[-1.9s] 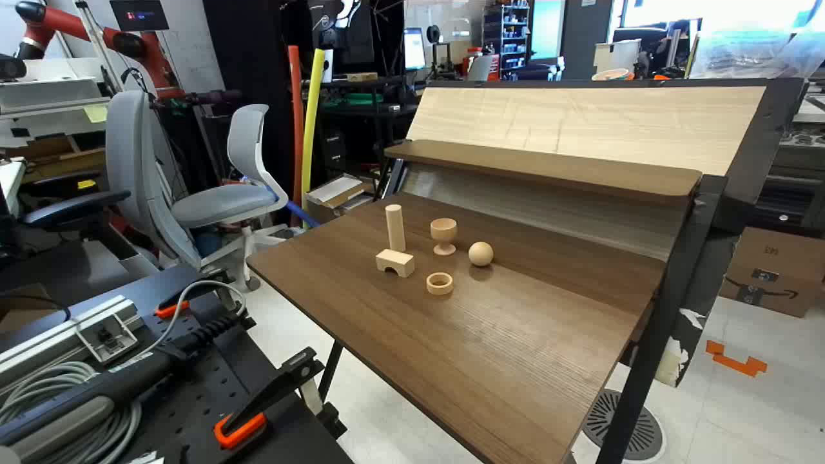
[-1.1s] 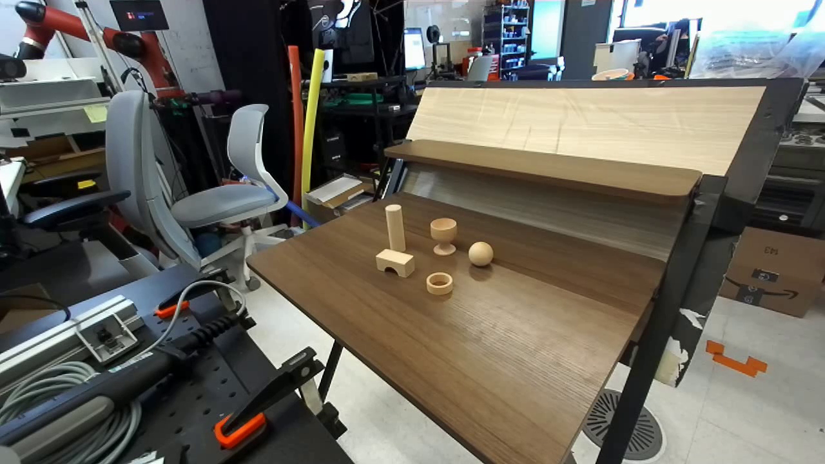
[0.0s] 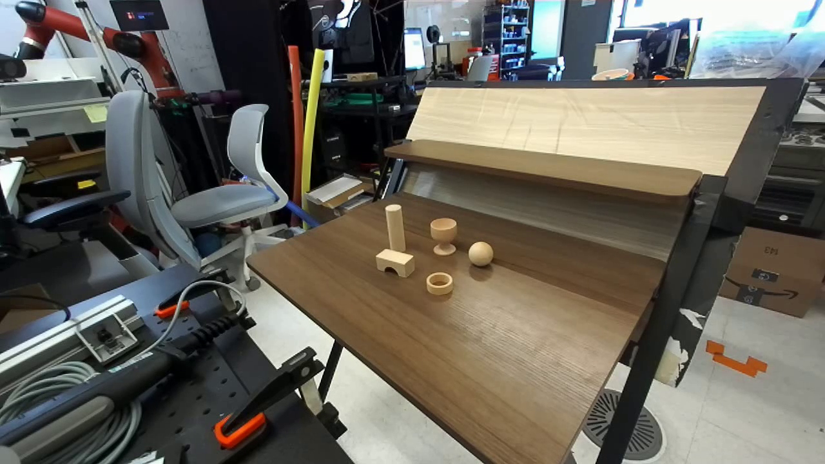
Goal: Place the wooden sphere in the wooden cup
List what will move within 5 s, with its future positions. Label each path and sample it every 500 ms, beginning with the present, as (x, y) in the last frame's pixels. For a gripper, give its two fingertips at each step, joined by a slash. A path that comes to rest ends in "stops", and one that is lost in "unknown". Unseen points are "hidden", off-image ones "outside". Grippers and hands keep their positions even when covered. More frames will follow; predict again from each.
gripper: outside (244, 49)/(232, 42) (331, 136)/(309, 126) (396, 158)/(367, 149) (398, 155)/(369, 147) (399, 165)/(373, 153) (430, 182)/(408, 164) (469, 203)/(453, 180) (489, 221)/(480, 195) (490, 235)/(488, 209) (484, 247)/(485, 222)

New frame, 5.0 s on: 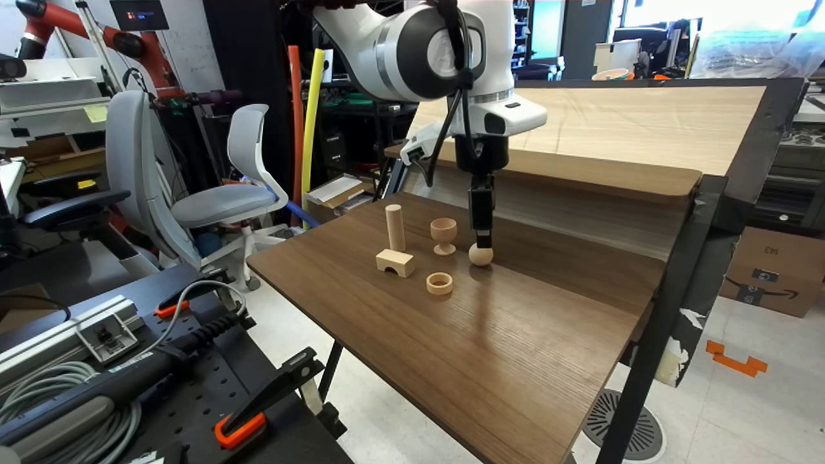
wooden sphere: (481, 254) (481, 254) (481, 254) (481, 254) (485, 242) (486, 222) (482, 205) (472, 202) (454, 208) (447, 209) (439, 210)
gripper: (484, 247)/(485, 222) (479, 256)/(480, 231) (483, 261)/(484, 236) (483, 268)/(483, 249) (488, 261)/(487, 249) (490, 234)/(489, 223) (487, 220)/(485, 209) (477, 218)/(474, 207) (457, 223)/(454, 213) (444, 226)/(440, 217) (442, 225)/(438, 216)

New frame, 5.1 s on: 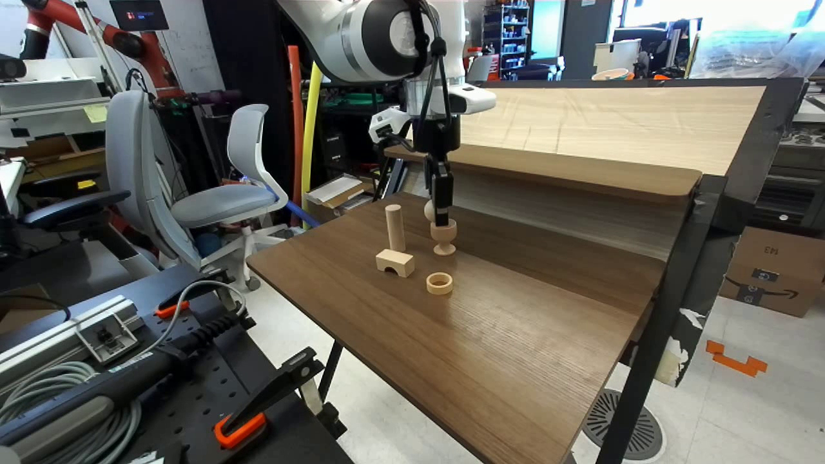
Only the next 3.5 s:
gripper: (442, 225)/(438, 216) (442, 224)/(439, 215) (443, 223)/(440, 214) (447, 223)/(443, 213) (449, 225)/(446, 216) (451, 224)/(446, 211) (454, 219)/(445, 202) (474, 195)/(455, 182)

